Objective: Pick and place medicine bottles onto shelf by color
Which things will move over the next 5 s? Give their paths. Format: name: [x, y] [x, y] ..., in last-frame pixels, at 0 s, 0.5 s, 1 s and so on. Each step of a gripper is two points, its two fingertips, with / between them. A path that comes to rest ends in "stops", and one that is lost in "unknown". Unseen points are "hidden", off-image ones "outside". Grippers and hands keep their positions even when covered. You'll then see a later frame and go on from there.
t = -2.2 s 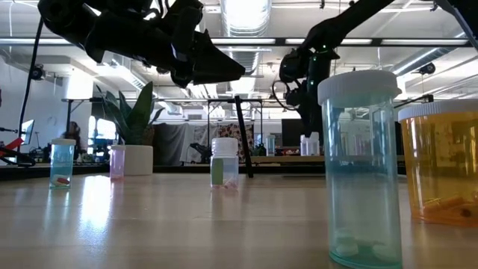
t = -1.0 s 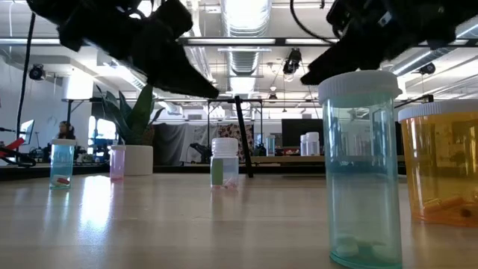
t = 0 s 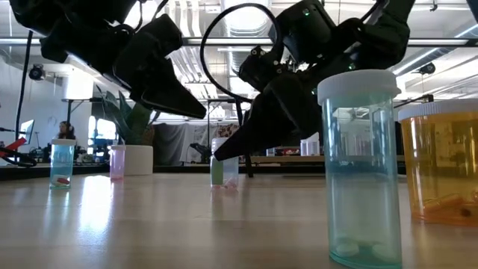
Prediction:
clear bottle with green label: [225, 163] [263, 155] [301, 147] [322, 142] stops
orange pill bottle: [453, 162] [453, 162] [453, 162] [453, 162] [453, 162] [453, 162] [453, 162] [453, 162] [455, 162] [458, 152] [442, 121]
robot's left gripper: [205, 116]/[206, 113] [205, 116]/[205, 114] [207, 112]/[208, 109] [211, 106]/[212, 102] [210, 108]/[211, 105] [210, 107]/[211, 104] [211, 105]/[213, 101] [215, 98]/[216, 94] [215, 98]/[216, 94] [218, 92]/[219, 87] [218, 91]/[220, 86]
robot's right gripper: [220, 153]/[220, 153] [238, 119]/[239, 121] [310, 113]/[314, 113] [314, 134]/[320, 135] [311, 133]/[320, 134] [317, 115]/[325, 118] [362, 92]/[362, 104] [475, 76]/[435, 106] outside/[444, 136] outside/[412, 136] [448, 73]/[402, 88]

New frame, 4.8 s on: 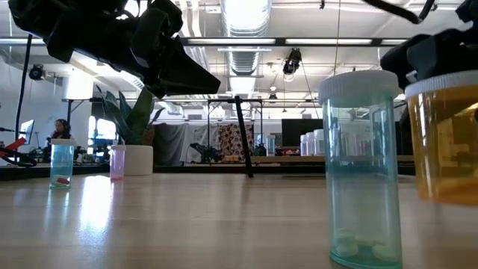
orange pill bottle: [461, 137] [415, 96] [389, 99] [366, 112] [351, 133] [346, 142] stops
robot's left gripper: [218, 91]/[220, 86] [218, 91]/[220, 86] [219, 90]/[220, 86] [222, 84]/[224, 79] [223, 81]/[225, 76] [222, 83]/[224, 78] [223, 82]/[224, 77] [222, 82]/[224, 77] [154, 116]/[147, 112] outside outside
robot's right gripper: outside/[417, 118] [413, 80]/[396, 89] [382, 82]/[386, 88] [358, 103]/[366, 105] [336, 130]/[345, 132] [329, 138]/[339, 139] [324, 132]/[335, 133] [325, 92]/[332, 94] [327, 81]/[329, 84] [314, 82]/[315, 83] [315, 74]/[315, 75]

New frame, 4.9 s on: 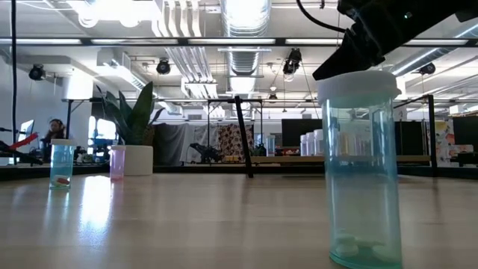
orange pill bottle: hidden hidden hidden [43, 111] [158, 118] [272, 125] [316, 129] [314, 130] [315, 130] [316, 130] [333, 129]
robot's left gripper: outside outside outside [55, 105]/[31, 90] [264, 85]/[262, 83] [315, 116]/[313, 120] [313, 117]/[312, 121] [313, 119]/[312, 121] [313, 119]/[314, 120] [313, 118]/[314, 118] [252, 113]/[252, 112]
robot's right gripper: [315, 74]/[315, 75] [315, 74]/[315, 75] [315, 74]/[315, 75] [340, 82]/[340, 84] [399, 115]/[396, 116] [359, 101]/[356, 102] [330, 127]/[330, 124] [322, 126]/[322, 122] [312, 130]/[314, 125] [311, 130]/[314, 125] [330, 129]/[336, 125]

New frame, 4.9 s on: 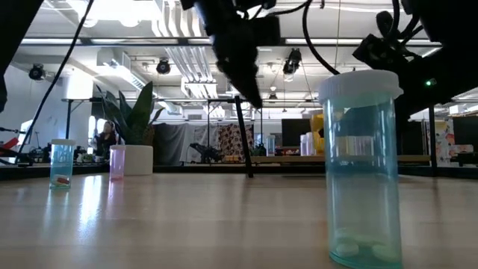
orange pill bottle: [326, 132] [359, 120] [355, 130] [351, 140] stops
pink pill bottle: [117, 162] [117, 162] [117, 162] [117, 162] [117, 162] [117, 162] [117, 162] [117, 162] [117, 162] [120, 162] [182, 138]
robot's left gripper: [258, 109]/[258, 107] [266, 134]/[270, 135] [280, 120]/[286, 115] [280, 120]/[285, 115] [279, 120]/[285, 116] [282, 116]/[289, 111] [271, 119]/[277, 115] [117, 105]/[124, 107] [111, 149]/[130, 144] [125, 154]/[136, 153] [175, 126]/[179, 123]
robot's right gripper: [324, 131]/[329, 128] [356, 113]/[364, 111] [345, 125]/[355, 126] [338, 137]/[347, 136] [335, 137]/[348, 135] [344, 113]/[356, 114] [390, 106]/[391, 111] [371, 120]/[373, 116] [365, 119]/[368, 114] [364, 117]/[367, 113] [369, 118]/[369, 113]

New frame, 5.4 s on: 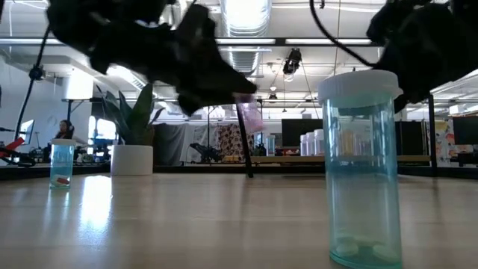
pink pill bottle: [249, 112] [287, 124] [287, 126] [300, 131] [344, 126] [365, 125] [366, 132] [364, 134] [364, 137] stops
robot's left gripper: [253, 99]/[255, 93] [292, 109]/[297, 104] [290, 110]/[295, 105] [284, 111]/[295, 101] [255, 125]/[265, 118] [256, 124]/[267, 116] stops
robot's right gripper: [338, 101]/[334, 111] [301, 128]/[304, 129] [285, 124]/[289, 124] [302, 142]/[303, 142] [348, 116]/[350, 117] [380, 120]/[384, 120] [378, 136]/[383, 136] [378, 138]/[382, 138] [377, 139]/[381, 139] [382, 143]/[383, 143] [381, 145]/[381, 145]

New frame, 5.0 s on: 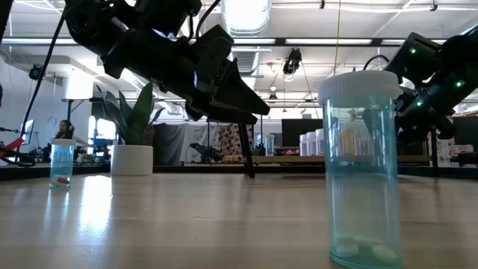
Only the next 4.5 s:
robot's right gripper: [381, 145]/[381, 145] [375, 121]/[375, 121] [378, 105]/[384, 103] [380, 131]/[389, 127] [369, 135]/[378, 131] [370, 136]/[375, 134] [355, 120]/[360, 119] [362, 138]/[368, 137] [361, 135]/[369, 133] [358, 110]/[365, 109]

